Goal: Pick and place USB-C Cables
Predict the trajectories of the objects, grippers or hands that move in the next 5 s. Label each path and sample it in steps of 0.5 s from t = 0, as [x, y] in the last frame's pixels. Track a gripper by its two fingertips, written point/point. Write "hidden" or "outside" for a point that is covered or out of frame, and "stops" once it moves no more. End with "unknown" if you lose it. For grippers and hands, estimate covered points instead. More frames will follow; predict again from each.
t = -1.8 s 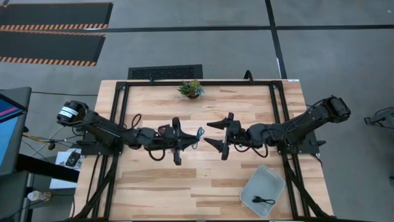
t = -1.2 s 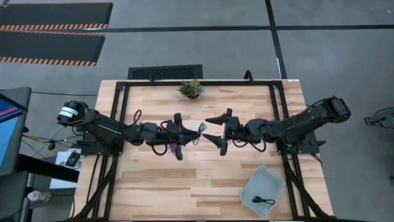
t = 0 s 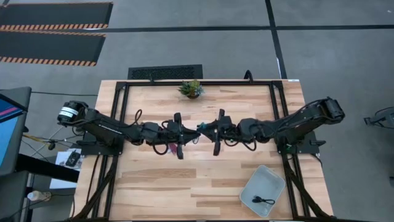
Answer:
teal coiled cable: [199, 133] [199, 132] [200, 127] [223, 129] hidden hidden hidden hidden hidden hidden hidden
robot's right gripper: [197, 128]/[198, 125] [197, 126]/[197, 126] [198, 120]/[198, 120] [218, 121]/[218, 121] [237, 152]/[237, 152] [248, 172]/[248, 172] [259, 189]/[259, 189] [256, 189]/[256, 188] [260, 193]/[259, 189] [265, 202]/[263, 191] [267, 203]/[264, 193]

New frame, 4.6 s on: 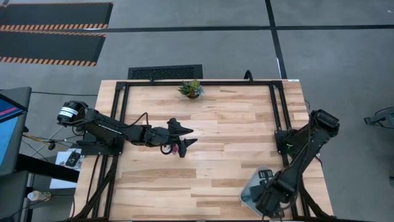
robot's left gripper: [194, 131]/[197, 139] [194, 131]/[197, 139] [194, 131]/[197, 139] [194, 131]/[197, 139] [194, 131]/[197, 139] [194, 131]/[197, 139] [193, 131]/[197, 139] [186, 132]/[189, 140] [170, 129]/[173, 137] [164, 132]/[162, 141] [168, 134]/[164, 142]
robot's right gripper: [267, 203]/[265, 193] [266, 203]/[265, 193] [266, 203]/[265, 192] [266, 201]/[265, 191] [267, 202]/[266, 192] [266, 202]/[265, 192] [267, 187]/[267, 178] [262, 180]/[263, 170] [253, 174]/[255, 164] [250, 177]/[251, 167] [249, 177]/[251, 167]

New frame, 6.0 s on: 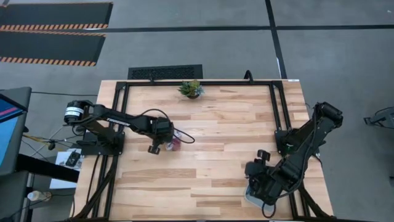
dark red coiled cable: [175, 139] [182, 133] [188, 147] [193, 158] [195, 160] [196, 161] [197, 160] [198, 159] [197, 159] [198, 160] [201, 163]
robot's left gripper: [164, 139]/[164, 139] [173, 135]/[173, 135] [188, 142]/[188, 143] [197, 161]/[197, 161] [200, 162]/[200, 163] [200, 163]/[199, 164] [200, 163]/[200, 164] [201, 160]/[201, 161] [202, 160]/[202, 161] [202, 159]/[202, 162] [202, 157]/[201, 168]
robot's right gripper: [246, 177]/[248, 168] [235, 173]/[238, 164] [223, 175]/[226, 165] [212, 175]/[214, 165] [210, 176]/[212, 162] [203, 169]/[205, 155] [199, 170]/[199, 155] [195, 164]/[195, 150] [195, 159]/[195, 157] [195, 159]/[195, 159] [198, 163]/[198, 163]

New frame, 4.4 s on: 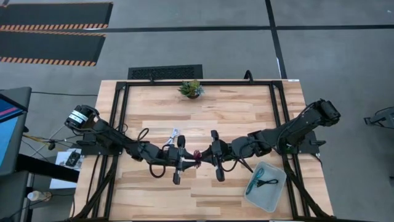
dark red coiled cable: [197, 159] [201, 162] [224, 166] hidden hidden hidden hidden hidden hidden hidden hidden
robot's left gripper: [202, 160]/[202, 162] [202, 157]/[201, 167] [201, 157]/[201, 169] [201, 156]/[201, 167] [200, 155]/[201, 166] [200, 154]/[201, 165] [200, 154]/[201, 165] [192, 145]/[196, 154] [178, 132]/[184, 139] [171, 128]/[178, 134] [169, 134]/[175, 139]
robot's right gripper: [195, 159]/[195, 159] [197, 161]/[197, 161] [222, 168]/[222, 168] [254, 180]/[254, 179] [267, 193]/[266, 192] [265, 196]/[264, 195] [268, 195]/[264, 189] [264, 191]/[261, 181] [258, 191]/[256, 181] [256, 190]/[254, 180] [254, 190]/[253, 180]

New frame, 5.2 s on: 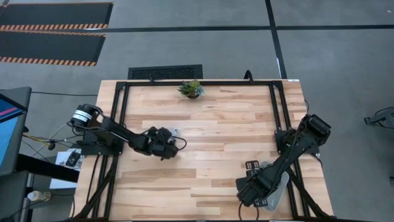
white coiled cable: [171, 139] [173, 139] [180, 139] [187, 142] [188, 150] [188, 152] [188, 152] [190, 150] [196, 146] [233, 154] hidden
robot's left gripper: [169, 135]/[174, 140] [173, 137]/[174, 138] [180, 137]/[181, 138] [189, 137]/[189, 138] [192, 149]/[192, 149] [192, 152]/[192, 153] [192, 151]/[193, 152] [192, 150]/[192, 151] [192, 148]/[194, 158] [190, 145]/[193, 156] [190, 142]/[194, 152]
robot's right gripper: [254, 190]/[252, 179] [252, 188]/[250, 178] [250, 183]/[249, 174] [235, 167]/[233, 157] [218, 161]/[218, 149] [199, 158]/[198, 145] [189, 157]/[187, 143] [188, 150]/[187, 147] [193, 147]/[193, 144] [232, 160]/[232, 157] [262, 185]/[261, 183]

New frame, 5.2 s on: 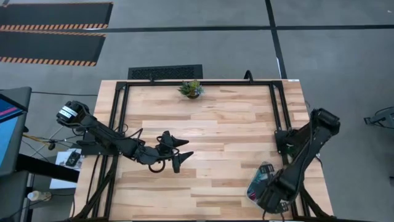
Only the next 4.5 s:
robot's left gripper: [189, 142]/[194, 152] [189, 142]/[193, 152] [189, 142]/[193, 152] [189, 142]/[193, 152] [172, 127]/[172, 137] [141, 126]/[135, 138] [147, 132]/[142, 142] [146, 152]/[136, 162] [148, 154]/[140, 164] [151, 150]/[145, 160]
robot's right gripper: [269, 192]/[268, 190] [268, 197]/[267, 194] [269, 198]/[267, 194] [268, 199]/[263, 188] [263, 173]/[261, 160] [270, 150]/[262, 137] [267, 143]/[260, 131] [261, 148]/[253, 137] [249, 149]/[244, 140] [246, 153]/[243, 144]

